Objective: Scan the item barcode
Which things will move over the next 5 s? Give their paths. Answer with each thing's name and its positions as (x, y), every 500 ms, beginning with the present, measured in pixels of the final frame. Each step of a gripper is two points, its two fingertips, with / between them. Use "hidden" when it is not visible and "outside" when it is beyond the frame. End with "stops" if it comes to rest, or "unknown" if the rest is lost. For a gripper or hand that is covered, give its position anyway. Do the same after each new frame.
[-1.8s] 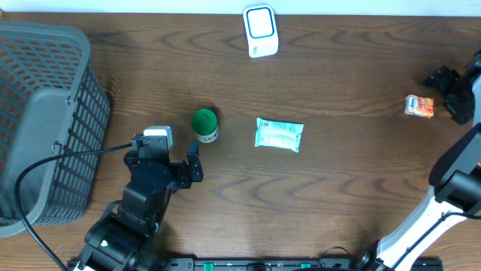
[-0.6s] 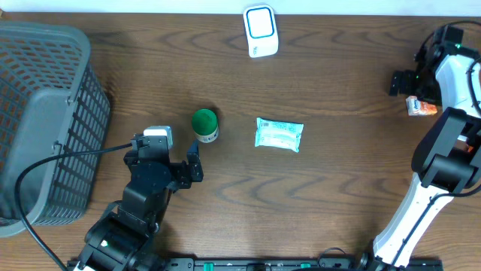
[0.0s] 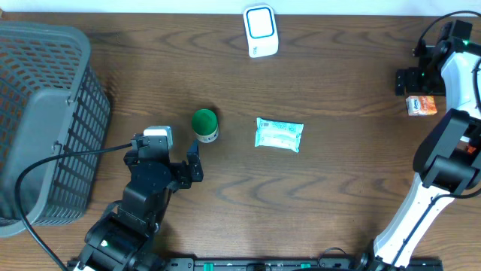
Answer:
orange tissue pack: (422, 106) (422, 106) (428, 113) (435, 119) (445, 127) (458, 135) stops
teal wipes packet: (279, 135) (279, 135) (279, 135) (279, 135) (279, 135) (279, 135) (279, 135) (279, 135) (279, 135) (274, 137) (267, 142)
red snack packet: (472, 148) (472, 148) (474, 148) (476, 149) hidden hidden (476, 165) stops
robot's right gripper: (397, 90)/(432, 91) (408, 94)/(442, 97) (402, 103)/(431, 105) (419, 110)/(436, 113) (445, 130)/(478, 146) (440, 62)/(467, 81) (305, 103)/(336, 106) (272, 124)/(299, 126) (276, 121)/(302, 119) (273, 127)/(297, 125) (285, 142)/(285, 142)

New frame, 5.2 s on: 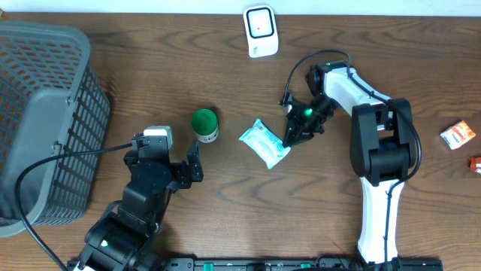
teal wipes packet: (265, 144) (262, 145) (262, 145) (262, 145) (262, 145) (265, 144) (283, 137) (312, 132) stops
robot's right gripper: (285, 147)/(285, 147) (296, 118)/(297, 118) (257, 141)/(285, 129) (253, 143)/(282, 127) (244, 157)/(272, 138) (257, 151)/(273, 142) (282, 141)/(292, 137) (302, 140)/(327, 134) (287, 140)/(316, 133) (288, 129)/(309, 123) (295, 134)/(307, 129)

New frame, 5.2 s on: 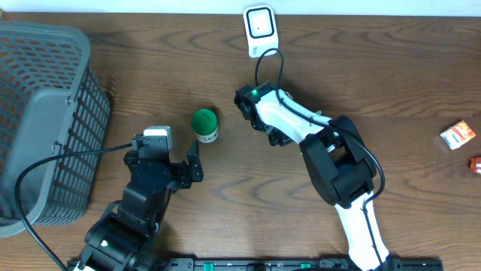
teal wipes packet: (312, 131) (313, 131) (314, 130) (300, 135) (272, 144) (270, 144) (270, 144) (269, 143) (264, 136) (270, 121) (293, 106)
robot's right gripper: (300, 136)/(310, 132) (305, 134)/(312, 131) (315, 138)/(317, 137) (300, 141)/(300, 141) (262, 146)/(266, 145) (274, 142)/(292, 148) (276, 143)/(290, 162) (275, 139)/(284, 164) (263, 148)/(268, 155) (280, 134)/(280, 134) (297, 124)/(297, 124)

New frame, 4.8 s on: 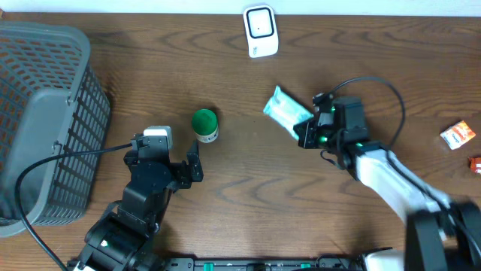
teal wipes packet: (289, 112) (301, 101) (314, 94) (306, 86) (295, 78) (284, 69) (274, 52) (267, 37) (264, 25) (262, 32) (269, 31)
robot's right gripper: (297, 125)/(297, 125) (299, 133)/(299, 133) (329, 112)/(329, 112) (318, 94)/(318, 94) (302, 72)/(302, 72) (294, 66)/(294, 66) (283, 39)/(283, 39) (276, 31)/(276, 31) (276, 23)/(276, 23) (277, 43)/(277, 43) (281, 40)/(281, 40)

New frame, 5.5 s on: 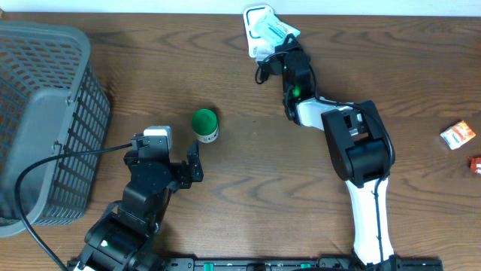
teal wipes packet: (276, 31) (272, 34) (280, 62) (312, 90) (321, 93) (321, 93) (320, 93) (317, 91) (313, 88) stops
robot's right gripper: (292, 35)/(292, 35) (289, 43)/(289, 43) (290, 54)/(290, 54) (336, 60)/(336, 60) (360, 87)/(378, 80) (316, 81)/(349, 83) (312, 80)/(340, 95) (308, 85)/(330, 95) (333, 97)/(333, 97) (314, 90)/(346, 88) (313, 108)/(334, 84)

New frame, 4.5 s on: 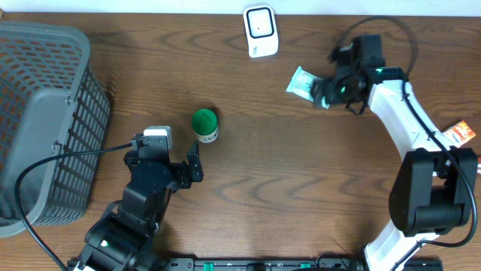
teal wipes packet: (311, 87) (311, 87) (311, 87) (310, 87) (319, 88) (376, 93) (449, 107) (474, 128) (473, 143) stops
red snack packet: (476, 165) (476, 165) (476, 165) (476, 165) (476, 165) hidden hidden (476, 170) (476, 179) hidden (476, 179)
robot's right gripper: (309, 98)/(340, 91) (313, 108)/(333, 83) (308, 104)/(326, 78) (304, 100)/(319, 79) (313, 90)/(316, 87) (377, 92)/(386, 90) (452, 112)/(463, 114) outside (468, 100)/outside (348, 69)/(363, 85) (241, 82)/(272, 93)

